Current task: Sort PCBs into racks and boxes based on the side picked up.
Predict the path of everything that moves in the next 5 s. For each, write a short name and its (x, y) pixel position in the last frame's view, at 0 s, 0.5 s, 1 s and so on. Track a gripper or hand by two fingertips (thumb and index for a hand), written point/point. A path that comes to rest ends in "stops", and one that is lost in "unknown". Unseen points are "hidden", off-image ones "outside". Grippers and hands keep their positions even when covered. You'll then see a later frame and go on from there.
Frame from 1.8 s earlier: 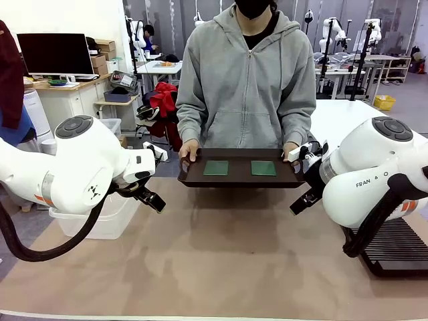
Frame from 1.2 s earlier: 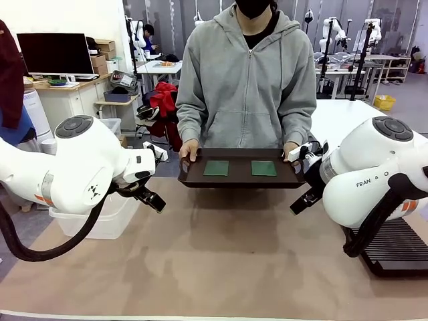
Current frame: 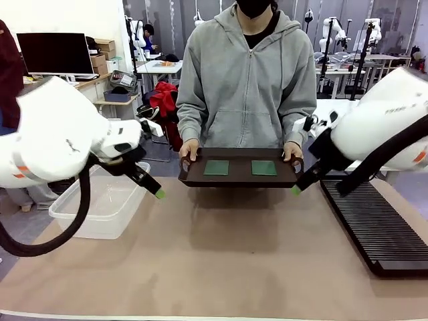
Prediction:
robot's left gripper: (162, 197)/(145, 183) (133, 167)/(119, 152) (107, 152)/(93, 135) (104, 149)/(89, 132) (103, 146)/(89, 130) (92, 123)/(77, 111) (87, 115)/(73, 103) (87, 116)/(72, 103) (84, 109)/(69, 97) stops
robot's right gripper: (311, 180)/(294, 192) (331, 142)/(317, 152) (349, 119)/(333, 127) (352, 116)/(335, 123) (358, 112)/(341, 119) (385, 102)/(368, 106) (395, 94)/(377, 97) (398, 91)/(380, 94) (399, 91)/(381, 94) (405, 93)/(386, 95) (406, 94)/(387, 97)

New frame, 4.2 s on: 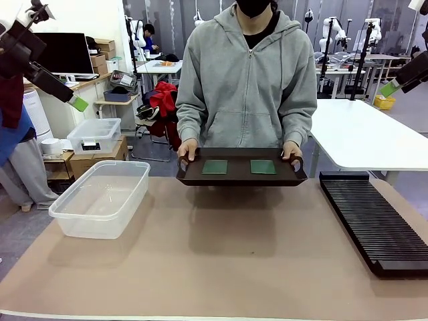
dark brown tray: (241, 167) (241, 166) (241, 164) (241, 161) (240, 158) (238, 155) (236, 152) (234, 147) (234, 149) (237, 151) (242, 152)
green circuit board: (215, 167) (214, 166) (213, 164) (211, 159) (205, 147) (189, 128) (174, 108) (167, 110) stops
green circuit board: (263, 167) (262, 166) (261, 164) (260, 160) (260, 156) (260, 152) (259, 147) (257, 144) (257, 147) (260, 150) (264, 152)
hand on the left: (191, 160)/(183, 162) (191, 159)/(182, 161) (205, 158)/(185, 160) (223, 156)/(194, 156) (211, 144)/(192, 145) (193, 122)/(176, 127) (175, 100)/(160, 109) (168, 103)/(153, 110) stops
hand on the right: (284, 159)/(296, 162) (283, 158)/(295, 162) (281, 156)/(293, 160) (280, 152)/(292, 156) (280, 148)/(292, 151) (279, 142)/(292, 146) (279, 136)/(292, 140) (276, 135)/(289, 139) (277, 139)/(290, 142) (281, 142)/(293, 146) (285, 143)/(297, 147)

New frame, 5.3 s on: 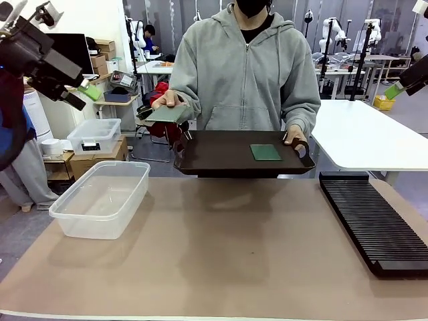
green circuit board: (167, 114) (165, 112) (165, 114) (164, 115) (163, 116) (164, 116) (163, 114) (161, 112) stops
hand on the left: (171, 106)/(155, 110) (170, 104)/(154, 109) (169, 105)/(154, 110) (167, 107)/(152, 111) (166, 108)/(151, 112) (167, 108)/(152, 112) (166, 107)/(152, 111) (165, 104)/(151, 107) (164, 101)/(148, 101) (166, 101)/(154, 110) (176, 128)/(167, 136)
robot's left gripper: (100, 97)/(87, 107) (117, 90)/(107, 113) (119, 94)/(109, 117) (128, 93)/(123, 120) (138, 93)/(137, 123) (153, 93)/(152, 121) (159, 101)/(159, 119) (160, 109)/(160, 111) stops

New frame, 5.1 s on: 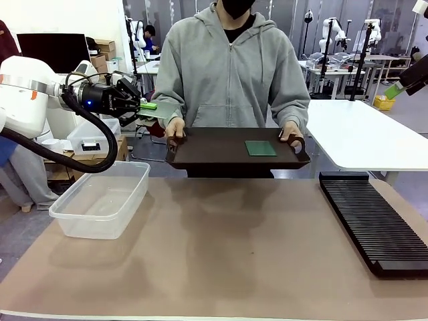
dark brown tray: (237, 148) (240, 146) (244, 144) stops
green circuit board: (158, 110) (158, 110) (157, 111) (142, 116) (114, 160) (105, 181) (108, 183) (119, 192) (120, 196) (117, 205) (116, 207)
green circuit board: (260, 148) (262, 145) (266, 144) stops
hand on the left: (179, 136)/(170, 143) (180, 137)/(172, 143) (186, 133)/(176, 137) (192, 134)/(181, 139) (191, 137)/(181, 140) stops
hand on the right: (283, 140)/(295, 144) (283, 137)/(296, 141) (289, 138)/(302, 141) stops
robot's left gripper: (156, 109)/(156, 110) (156, 109)/(156, 110) (155, 111)/(155, 112) (137, 118)/(137, 119) (113, 158)/(113, 158) (103, 180)/(103, 180) (107, 181)/(106, 181) (119, 190)/(118, 191) (123, 197)/(118, 198) (123, 184)/(105, 188) (118, 173)/(97, 178)

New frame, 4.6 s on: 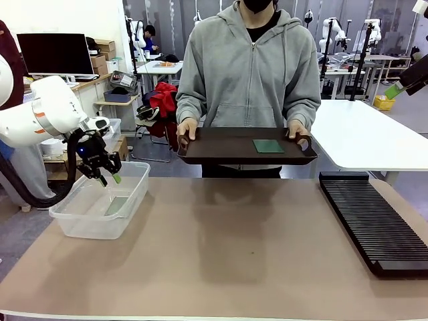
robot's left gripper: (121, 181)/(102, 185) (119, 172)/(95, 177) (125, 134)/(110, 149) (126, 148)/(108, 159) (127, 147)/(108, 158) (123, 146)/(106, 156) (88, 118)/(77, 127) (76, 93)/(65, 103) (77, 97)/(66, 106) (77, 97)/(66, 106) (74, 86)/(69, 91)

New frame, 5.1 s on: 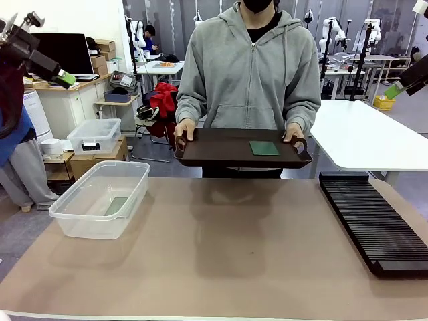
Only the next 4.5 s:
green circuit board: (264, 148) (263, 148) (263, 148) (261, 150) (259, 148) (259, 147) (257, 146) (242, 139) (204, 124) (198, 96)
hand on the left: (190, 140)/(179, 142) (189, 140)/(178, 142) (189, 141)/(177, 143) (206, 130)/(185, 136) (244, 131)/(222, 139) (260, 138)/(244, 146) (253, 139)/(241, 145) (235, 132)/(228, 137) (206, 119)/(196, 125) (199, 93)/(194, 99)
hand on the right: (285, 141)/(298, 145) (284, 141)/(297, 145) (284, 141)/(296, 145) (282, 141)/(295, 144) (279, 138)/(292, 142) (277, 137)/(290, 141) (279, 138)/(291, 142) (287, 139)/(300, 143) stops
robot's left gripper: (74, 83)/(70, 86) (88, 66)/(86, 63) (102, 65)/(100, 61) (102, 70)/(100, 67) (98, 72)/(98, 68) (89, 79)/(93, 73) stops

